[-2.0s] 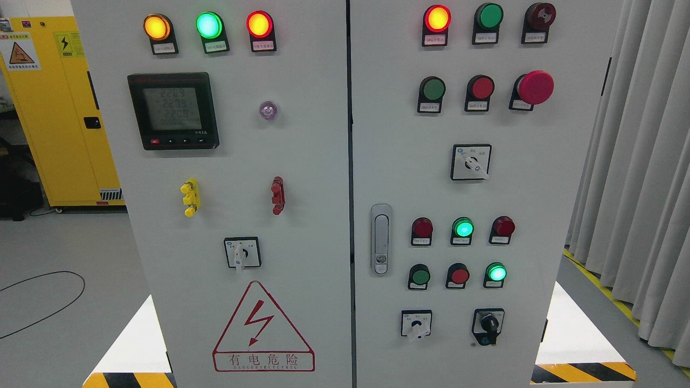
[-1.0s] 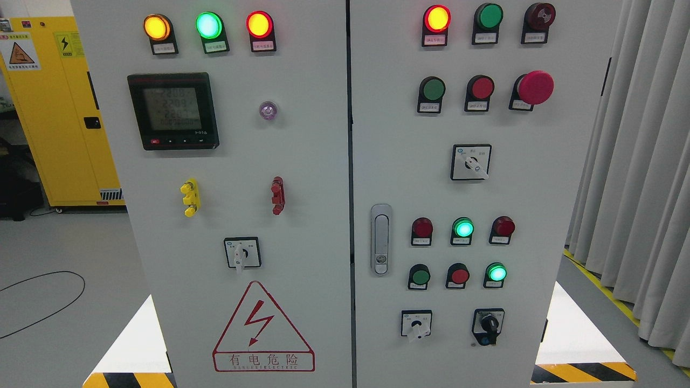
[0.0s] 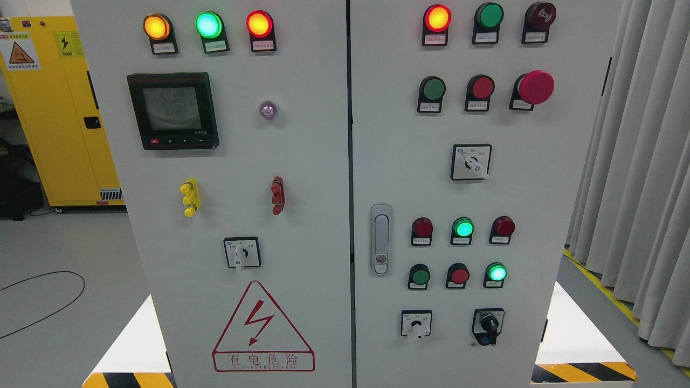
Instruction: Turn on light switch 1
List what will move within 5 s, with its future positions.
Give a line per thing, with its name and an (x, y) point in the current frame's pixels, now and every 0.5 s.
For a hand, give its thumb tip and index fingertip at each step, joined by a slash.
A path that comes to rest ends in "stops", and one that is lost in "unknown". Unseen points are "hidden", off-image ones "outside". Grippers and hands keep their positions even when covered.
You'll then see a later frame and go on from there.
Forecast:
grey robot hand: outside outside outside outside outside (240, 312)/(229, 319) (241, 292)/(229, 299) (242, 277)/(229, 284) (245, 269)/(231, 277) (248, 262)/(234, 270) (249, 258)/(234, 265)

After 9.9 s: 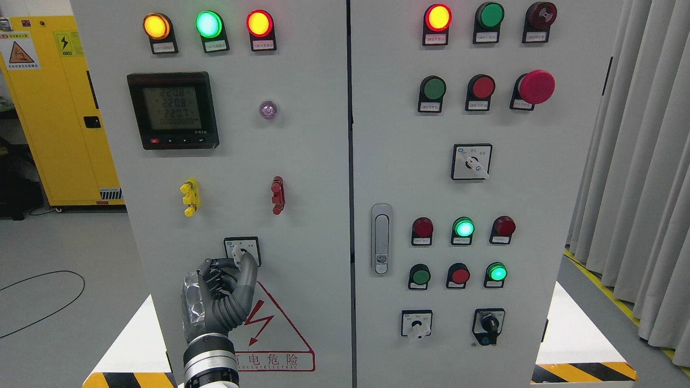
grey robot hand: (246, 253)/(234, 262) (244, 253)/(233, 262) (241, 251)/(231, 262) (240, 250)/(230, 263) (240, 250)/(230, 263) (246, 250)/(230, 265) (246, 253)/(229, 270) (240, 260)/(226, 279) (233, 273)/(221, 292) (223, 338)/(211, 351) outside

